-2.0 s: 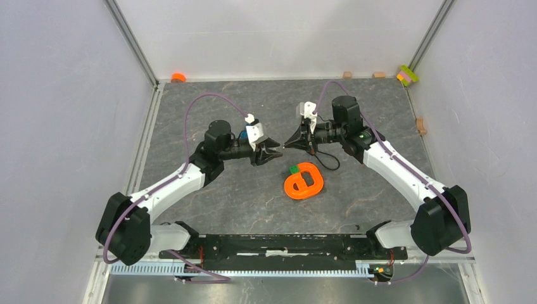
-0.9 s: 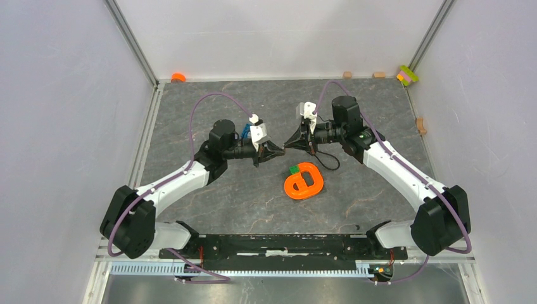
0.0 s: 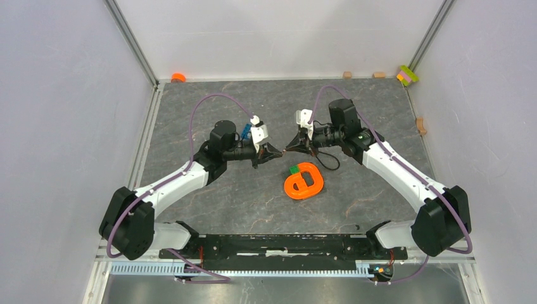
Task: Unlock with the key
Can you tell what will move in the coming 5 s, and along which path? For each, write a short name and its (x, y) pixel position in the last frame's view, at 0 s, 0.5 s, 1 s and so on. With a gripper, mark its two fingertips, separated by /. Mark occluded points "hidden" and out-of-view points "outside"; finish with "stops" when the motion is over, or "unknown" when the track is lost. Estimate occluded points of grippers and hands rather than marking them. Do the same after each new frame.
small silver key: (284, 151) (284, 152) (277, 156) (257, 186) (257, 186) (260, 187) (262, 188) (279, 163) (288, 161) stops
robot's left gripper: (283, 154)/(283, 154) (282, 153)/(282, 153) (281, 150)/(281, 150) (279, 153)/(279, 153) (260, 175)/(260, 187) (258, 186)/(257, 192) (259, 187)/(259, 187) (278, 162)/(278, 162) (286, 162)/(286, 162) stops
robot's right gripper: (286, 148)/(286, 148) (288, 149)/(288, 149) (289, 154)/(289, 142) (289, 157)/(290, 146) (295, 164)/(296, 154) (303, 164)/(305, 155) (304, 164)/(305, 154) (298, 165)/(298, 154) (294, 166)/(293, 157) (293, 164)/(292, 159) (291, 167)/(291, 164)

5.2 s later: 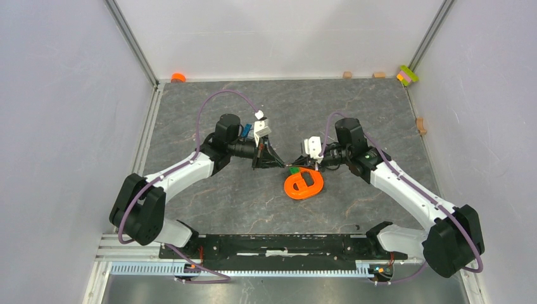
robot's left gripper: (285, 165)/(285, 165) (282, 162)/(283, 172) (281, 154)/(282, 170) (289, 159)/(289, 164) (289, 162)/(289, 164) (288, 162)/(288, 164) (288, 164)/(288, 165) (289, 162)/(289, 162) (288, 162)/(288, 162) (287, 165)/(287, 165) (281, 169)/(281, 169)
robot's right gripper: (291, 165)/(291, 165) (292, 164)/(292, 164) (291, 164)/(291, 164) (289, 162)/(289, 162) (289, 161)/(289, 161) (290, 161)/(290, 161) (290, 161)/(290, 161) (291, 161)/(291, 161) (291, 162)/(291, 162) (293, 162)/(293, 158) (305, 160)/(307, 149)

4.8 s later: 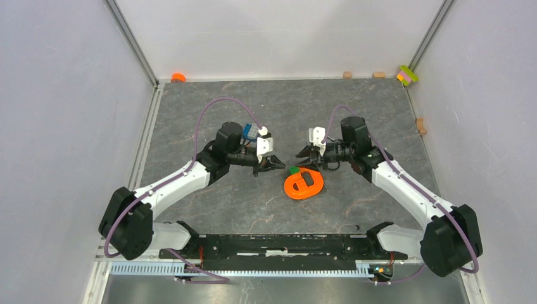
small silver key: (286, 167) (278, 172) (277, 174) (277, 174) (277, 173) (277, 172) (276, 170) (278, 165) (283, 166) (289, 167) (295, 165)
black padlock with cable loop: (323, 158) (323, 158) (323, 158) (323, 158) (323, 158) (323, 157) (321, 151) (316, 148) (317, 153) (317, 158) (318, 157)
robot's left gripper: (285, 166)/(285, 166) (277, 172)/(277, 172) (275, 173)/(275, 173) (276, 173)/(276, 173) (276, 173)/(276, 173) (275, 172)/(275, 172) (275, 170)/(275, 170) (277, 164)/(277, 164) (279, 168)/(279, 168) (289, 166)/(289, 166) (295, 162)/(295, 162)
robot's right gripper: (295, 164)/(296, 156) (313, 161)/(319, 148) (312, 153)/(320, 139) (309, 156)/(316, 143) (310, 154)/(315, 144) (310, 152)/(313, 145) (308, 149)/(311, 143) (305, 150)/(305, 141) (304, 163)/(303, 153) stops

